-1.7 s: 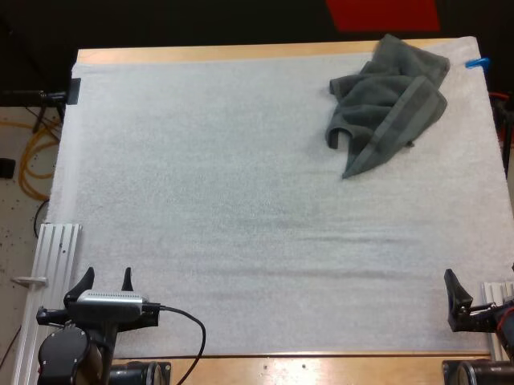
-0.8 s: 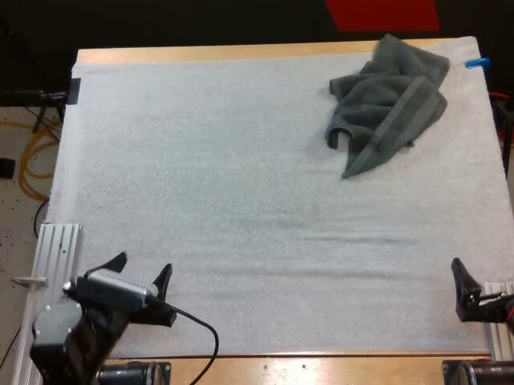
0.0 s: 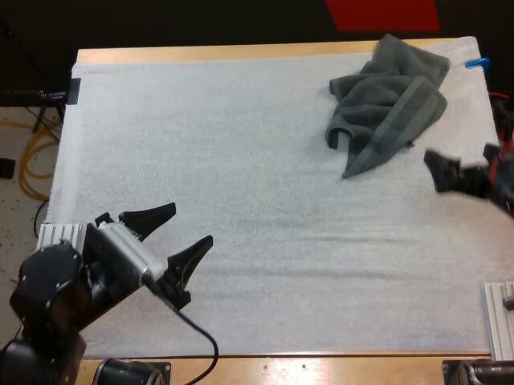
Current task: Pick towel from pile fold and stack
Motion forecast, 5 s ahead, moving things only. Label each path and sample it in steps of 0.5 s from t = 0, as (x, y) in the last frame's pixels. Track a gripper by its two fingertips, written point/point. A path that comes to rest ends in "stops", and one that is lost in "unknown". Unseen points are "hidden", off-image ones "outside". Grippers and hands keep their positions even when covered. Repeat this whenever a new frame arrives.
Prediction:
dark gray towel: (395, 82) (395, 82) (395, 81) (394, 79) (385, 88) (340, 141) (296, 194) (266, 227) (259, 229) stops
dark gray towel: (385, 119) (385, 119) (385, 117) (385, 109) (377, 110) (341, 150) (304, 190) (288, 212) (297, 209) (297, 209) (294, 185)
robot's left gripper: (176, 213)/(208, 241) (184, 213)/(214, 239) (185, 214)/(214, 239) (185, 214)/(213, 238) (185, 215)/(213, 238) (202, 232)/(222, 258) (178, 258)/(207, 280) stops
robot's right gripper: (430, 160)/(492, 137) (410, 129)/(460, 132) (392, 121)/(427, 140) (395, 120)/(402, 127) (419, 61)/(422, 61) (428, 83)/(431, 81) (292, 169)/(300, 161) (302, 203)/(326, 168) (295, 227)/(312, 196) (287, 231)/(295, 217) (287, 162)/(287, 161)

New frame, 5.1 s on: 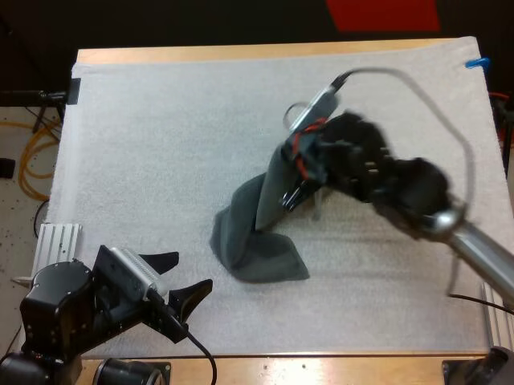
dark gray towel: (256, 231) (257, 230) (257, 229) (257, 229) (257, 229) (257, 229) (257, 229) (257, 229) (257, 229) (260, 229) (280, 235)
dark gray towel: (293, 180) (326, 151) (359, 122) (402, 74) (427, 54) (418, 86) stops
robot's left gripper: (178, 262)/(207, 283) (178, 262)/(207, 283) (178, 262)/(207, 283) (178, 261)/(207, 283) (178, 261)/(207, 282) (178, 261)/(207, 282) (176, 254)/(206, 276) (169, 262)/(201, 280) (169, 266)/(201, 283) (169, 267)/(201, 284) (194, 265)/(221, 277)
robot's right gripper: (287, 141)/(287, 141) (311, 128)/(311, 128) (382, 69)/(383, 69) outside (434, 24)/(465, 12) (373, 93)/(415, 68) (335, 223)/(365, 198) (303, 280)/(322, 249) (286, 283)/(305, 257) (304, 267)/(306, 266) (369, 258)/(370, 257)

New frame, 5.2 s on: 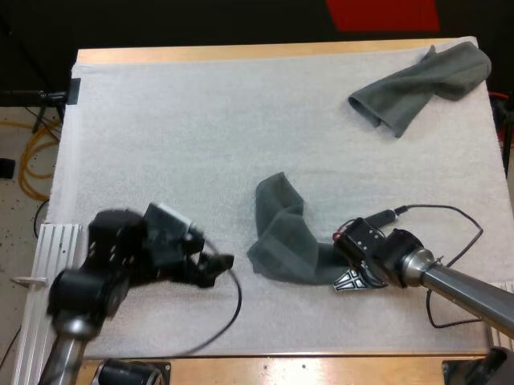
dark gray towel: (290, 240) (291, 241) (291, 241) (291, 241) (301, 233) (313, 230) (316, 280) (303, 257) (299, 235) stops
robot's left gripper: (206, 243)/(233, 254) (258, 250)/(284, 263) (262, 244)/(290, 256) (272, 250)/(273, 250) (275, 222)/(276, 223) (260, 230)/(261, 231) (261, 271)/(261, 272) (256, 197)/(257, 198) (247, 181)/(251, 181) (239, 170)/(258, 173) (203, 181)/(225, 190)
robot's right gripper: (374, 268)/(375, 268) (374, 274)/(375, 273) (374, 274)/(375, 273) (374, 274)/(375, 273) (370, 217)/(371, 216) (380, 207)/(382, 206) (393, 258)/(394, 257) (357, 203)/(358, 203) (353, 178)/(356, 176) (344, 156)/(373, 143) (383, 169)/(384, 168)

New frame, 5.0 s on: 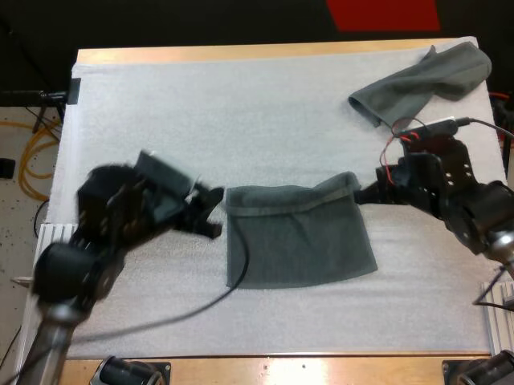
dark gray towel: (299, 234) (299, 234) (299, 234) (299, 233) (299, 223) (300, 219) (300, 218) (298, 217) (295, 215) stops
robot's left gripper: (203, 181)/(225, 190) (172, 236)/(203, 247) (172, 239)/(204, 249) (174, 240)/(205, 251) (175, 240)/(205, 251) (175, 241)/(205, 251) (175, 253)/(205, 263) (176, 268)/(205, 278) stops
robot's right gripper: (383, 169)/(384, 168) (349, 218)/(349, 218) (321, 210)/(321, 210) (318, 211)/(318, 211) (309, 164)/(309, 164) (292, 119)/(292, 119) (268, 193)/(268, 193) (267, 200)/(267, 200) (242, 139)/(242, 139) (254, 129)/(282, 99) (350, 150)/(384, 124)

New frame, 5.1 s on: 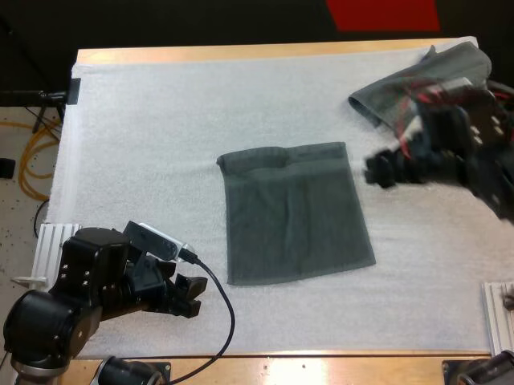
robot's left gripper: (176, 268)/(205, 278) (177, 269)/(206, 279) (179, 269)/(208, 279) (179, 269)/(208, 279) (179, 269)/(208, 280) (198, 262)/(226, 267) (221, 256)/(251, 253) (230, 264)/(259, 257) (238, 274)/(265, 265) (245, 275)/(264, 267) (263, 291)/(264, 292)
robot's right gripper: (370, 164)/(406, 141) (396, 238)/(430, 227) (371, 254)/(397, 253) (359, 256)/(381, 258) (362, 254)/(374, 256) (371, 255)/(371, 255) stops

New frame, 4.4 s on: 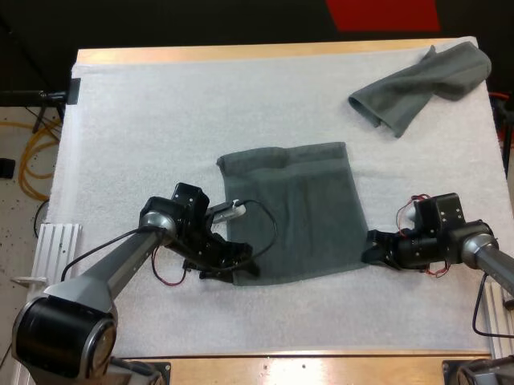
dark gray towel: (294, 214) (293, 220) (292, 227) (292, 228) (293, 219) stops
robot's left gripper: (243, 275)/(266, 266) (259, 280)/(260, 280) (257, 309)/(258, 309) (256, 254)/(257, 254) (244, 224)/(245, 223) (241, 209)/(243, 209) (238, 206)/(251, 202) (213, 192)/(231, 199) (174, 235)/(206, 250) (173, 248)/(205, 261) (173, 249)/(205, 262)
robot's right gripper: (371, 255)/(371, 255) (371, 255)/(371, 255) (367, 282)/(367, 282) (346, 239)/(347, 239) (354, 203)/(354, 203) (356, 196)/(356, 197) (337, 175)/(358, 179) (341, 177)/(373, 166) (375, 208)/(414, 197) (371, 215)/(408, 207) (364, 211)/(392, 206)

